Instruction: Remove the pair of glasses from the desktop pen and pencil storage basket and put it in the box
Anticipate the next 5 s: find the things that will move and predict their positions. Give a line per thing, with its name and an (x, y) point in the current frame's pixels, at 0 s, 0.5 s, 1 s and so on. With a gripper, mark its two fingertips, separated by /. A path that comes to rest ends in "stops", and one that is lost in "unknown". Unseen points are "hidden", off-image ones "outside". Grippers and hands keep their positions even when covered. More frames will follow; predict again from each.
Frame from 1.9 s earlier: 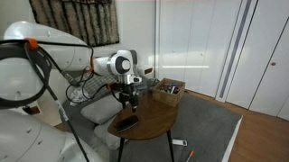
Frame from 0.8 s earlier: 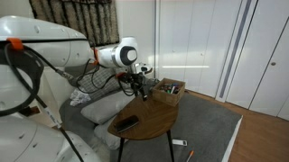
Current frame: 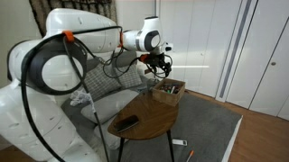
gripper: (167, 76)/(157, 73) (166, 75)/(156, 71) (163, 74)/(154, 72) (161, 75)/(152, 74) (159, 76)/(151, 75) (156, 78)/(150, 77) (158, 78)/(153, 77) stops

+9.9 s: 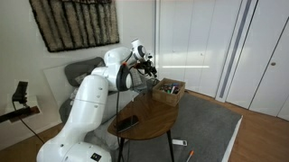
gripper: (156, 77)/(151, 76) (156, 78)/(151, 78) (158, 80)/(153, 79) (158, 80)/(155, 79) (156, 73)/(156, 73) (154, 73)/(151, 73) (157, 77)/(150, 76) (157, 80)/(152, 79) (156, 81)/(154, 81) (155, 77)/(154, 76) (162, 70)/(161, 70)

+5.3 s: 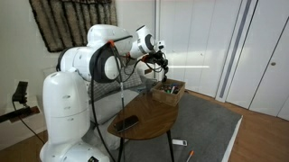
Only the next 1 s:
dark pair of glasses: (164, 79) (169, 85) (173, 89)
gripper: (167, 69)/(165, 69) (169, 76)/(165, 75) unknown

